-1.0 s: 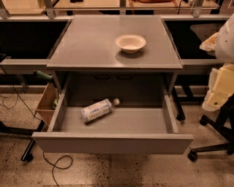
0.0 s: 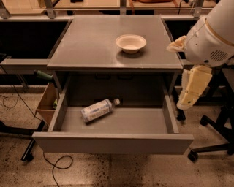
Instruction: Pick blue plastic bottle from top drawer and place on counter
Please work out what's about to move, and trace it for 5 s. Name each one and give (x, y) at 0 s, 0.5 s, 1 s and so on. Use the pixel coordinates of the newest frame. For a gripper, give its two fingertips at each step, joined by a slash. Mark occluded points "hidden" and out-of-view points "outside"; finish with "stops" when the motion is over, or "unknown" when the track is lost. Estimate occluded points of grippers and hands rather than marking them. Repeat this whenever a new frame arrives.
clear plastic bottle with blue and white label: (99, 110) (99, 110) (99, 110) (99, 110) (99, 110) (99, 110) (99, 110) (99, 110) (99, 110) (101, 110) (103, 110)
robot gripper with yellow fingers: (182, 107)/(167, 49) (151, 110)/(132, 57) (127, 112)/(104, 63) (126, 112)/(103, 65) (125, 114)/(102, 73) (122, 116)/(101, 82) (116, 117)/(96, 86) (109, 120)/(89, 92) (105, 122)/(87, 96) (104, 119)/(92, 100) (103, 116)/(97, 104)

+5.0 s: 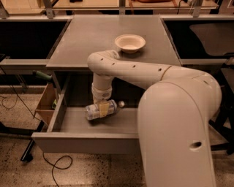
clear plastic bottle with blue and white label: (103, 110) (113, 104) (122, 98) (116, 75) (93, 57) (76, 47) (81, 44) (85, 40) (87, 41) (86, 46) (84, 51)
robot gripper with yellow fingers: (103, 116)/(97, 104) (112, 111)/(106, 99) (121, 106)/(116, 94) (115, 85)/(109, 71) (93, 68)/(86, 54) (76, 58)/(70, 45) (80, 54)/(76, 41) (83, 50)/(81, 38) (84, 50)/(82, 39) (83, 55)/(80, 41) (84, 63)/(78, 39)

